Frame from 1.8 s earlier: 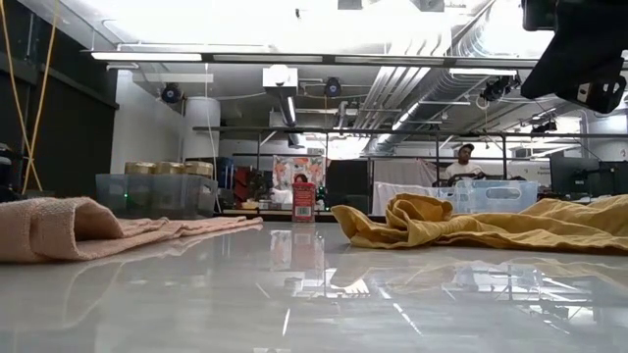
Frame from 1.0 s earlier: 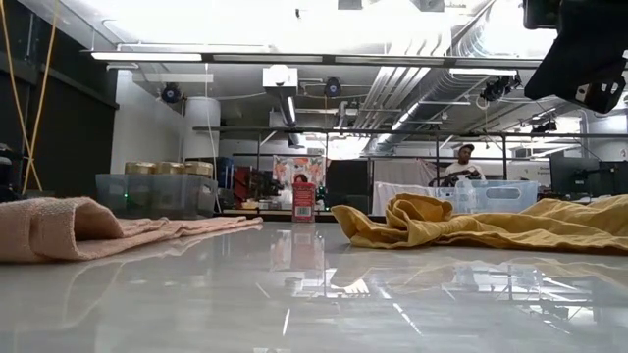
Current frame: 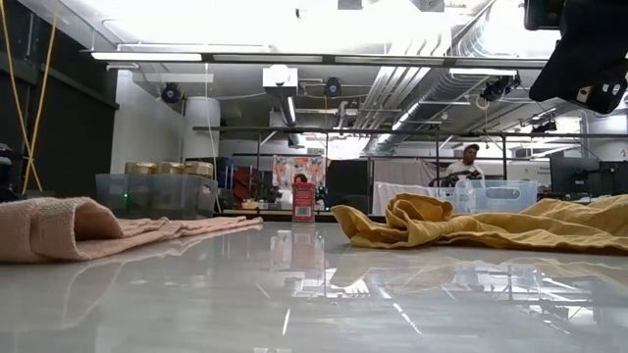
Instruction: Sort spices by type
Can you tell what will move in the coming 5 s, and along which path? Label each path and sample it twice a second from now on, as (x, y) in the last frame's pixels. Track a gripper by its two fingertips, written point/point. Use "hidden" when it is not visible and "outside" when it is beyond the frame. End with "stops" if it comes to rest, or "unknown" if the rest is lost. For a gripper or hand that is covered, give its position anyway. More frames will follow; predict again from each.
robot's left gripper: outside outside outside outside outside outside outside (262, 93)/(262, 93) (305, 138)/(313, 132) (309, 160)/(324, 152) (292, 184)/(292, 184)
robot's right gripper: (526, 106)/(526, 106) (528, 106)/(528, 106) (528, 108)/(528, 108) (528, 107)/(528, 107) (528, 107)/(528, 107) (518, 66)/(518, 66) outside (375, 32)/(375, 32) (373, 65)/(373, 65) (380, 80)/(380, 80) (381, 84)/(381, 84)

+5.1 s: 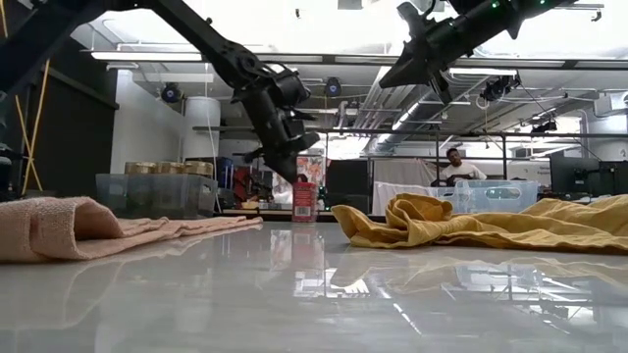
red hot paprika tin: (304, 202) (328, 201) (352, 200) (383, 200) (394, 200) (394, 200) (394, 200) (389, 200) (394, 171) (428, 142) (460, 170)
robot's left gripper: (295, 184)/(295, 184) (308, 181)/(308, 181) (332, 183)/(332, 183) (385, 164)/(385, 164) (318, 114)/(318, 114) (286, 94)/(286, 94) (284, 97)/(284, 97) (282, 99)/(282, 99) (278, 89)/(278, 89) stops
robot's right gripper: (381, 84)/(381, 84) (383, 89)/(383, 89) (384, 91)/(384, 91) (384, 90)/(384, 90) (396, 111)/(396, 125) (411, 161)/(389, 168) (408, 168)/(381, 169) (408, 195)/(378, 192) (397, 170)/(387, 168) (438, 127)/(450, 127) (452, 169)/(471, 169)

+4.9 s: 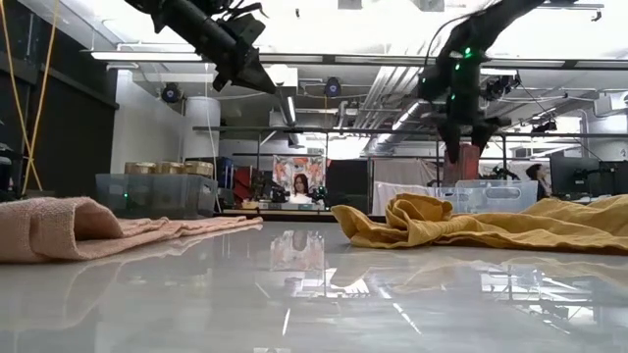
red hot paprika tin: (461, 167) (455, 185) (451, 193) (448, 195) stops
robot's right gripper: (455, 160)/(474, 161) (442, 186)/(462, 185) (437, 186)/(458, 185) (435, 185)/(457, 184) (437, 185)/(459, 184) (433, 184)/(462, 182) (432, 136)/(458, 139) (435, 82)/(451, 102) outside/(521, 35) outside outside

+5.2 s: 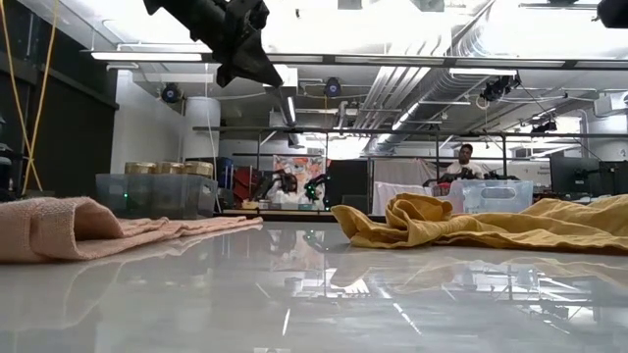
red smoked paprika tin: hidden hidden hidden (488, 191) (350, 199) (347, 203) (343, 203) (343, 203) (342, 203) (328, 202) (298, 201)
yellow cloth: (489, 225) (489, 225) (489, 225) (490, 224) (498, 223) (504, 222) stops
robot's left gripper: (281, 84)/(281, 84) (280, 85)/(280, 85) (280, 85)/(280, 85) (281, 82)/(281, 82) (258, 2)/(258, 2) outside outside outside (234, 13)/(234, 13) (236, 25)/(236, 25) (223, 25)/(223, 25)
robot's right gripper: outside outside outside (428, 153)/(428, 153) (325, 172)/(325, 172) (337, 175)/(337, 175) (331, 146)/(331, 146) (352, 159)/(352, 159) (353, 181)/(353, 181) (344, 187)/(344, 187) (322, 145)/(322, 145)

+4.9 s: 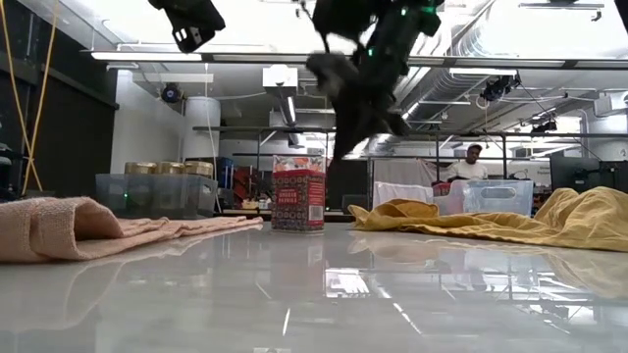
red smoked paprika tin: (298, 201) (298, 201) (298, 201) (313, 195) (388, 163) (462, 130) (488, 142) (482, 176) (478, 187) (475, 199) (475, 199)
robot's left gripper: (224, 28)/(224, 28) (217, 12)/(217, 12) (207, 11)/(207, 11) (205, 13)/(205, 13) (213, 10)/(213, 10) outside (342, 2)/(342, 2) (335, 7)/(335, 7) outside (288, 16)/(288, 16) (257, 42)/(257, 42)
robot's right gripper: (335, 162)/(335, 162) (289, 118)/(300, 128) (275, 146)/(305, 159) (277, 198)/(310, 202) (297, 174)/(312, 176) (439, 116)/(454, 114) (474, 142)/(494, 142) (469, 175)/(488, 176) (458, 189)/(485, 191) (445, 148)/(469, 150) (430, 98)/(450, 109)

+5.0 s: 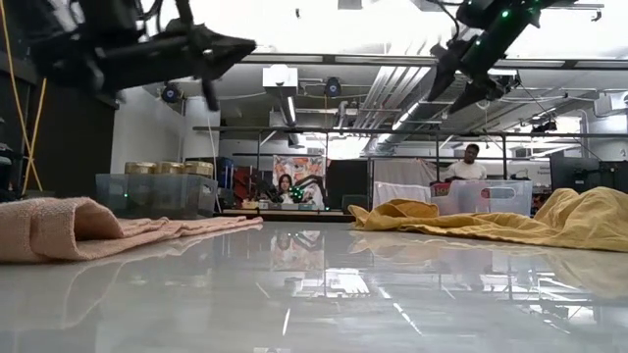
robot's left gripper: (257, 42)/(257, 42) (204, 63)/(204, 63) (178, 105)/(178, 105) (168, 118)/(168, 118) (166, 110)/(166, 110) (164, 77)/(164, 77) (164, 77)/(164, 77) (164, 77)/(164, 77) (164, 77)/(164, 77) (163, 76)/(163, 76) (158, 71)/(158, 71)
robot's right gripper: (430, 98)/(450, 109) (443, 72)/(461, 87) (475, 49)/(493, 71) (498, 18)/(514, 44) (462, 6)/(460, 46) outside/(439, 19) outside/(477, 1) (501, 30)/(501, 30) (489, 55)/(489, 55) (498, 136)/(498, 136) (500, 54)/(500, 54)

